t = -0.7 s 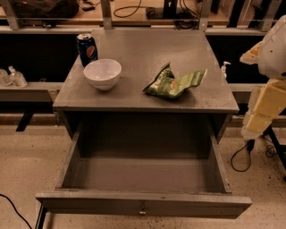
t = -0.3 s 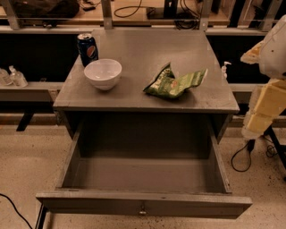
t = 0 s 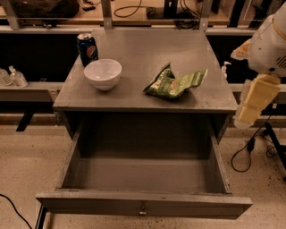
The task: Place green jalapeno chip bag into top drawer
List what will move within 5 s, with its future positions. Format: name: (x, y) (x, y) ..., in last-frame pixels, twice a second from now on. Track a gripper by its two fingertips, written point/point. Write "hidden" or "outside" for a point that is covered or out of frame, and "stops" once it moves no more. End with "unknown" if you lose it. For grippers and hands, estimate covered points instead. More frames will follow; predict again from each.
green jalapeno chip bag: (173, 84) (173, 84) (173, 84) (172, 83) (168, 81) (168, 82) (167, 83) (151, 113) (147, 129) (147, 142) (150, 162)
robot gripper with yellow fingers: (240, 126)/(232, 55) (228, 110)/(220, 54) (213, 101)/(206, 55) (200, 93)/(194, 60) (191, 82)/(190, 71) (191, 76)/(189, 64) (191, 69)/(188, 58) (173, 98)/(171, 87) (167, 115)/(165, 104) (167, 129)/(166, 118) (168, 153)/(170, 142)

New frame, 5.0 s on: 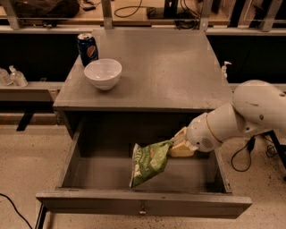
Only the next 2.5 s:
green jalapeno chip bag: (150, 162) (152, 165) (153, 163) (155, 165) (156, 170) (156, 171)
robot gripper with yellow fingers: (168, 153)/(170, 142) (169, 158)/(172, 148) (171, 159)/(174, 149) (169, 160)/(174, 147) (173, 169)/(182, 141) (181, 176)/(192, 136)

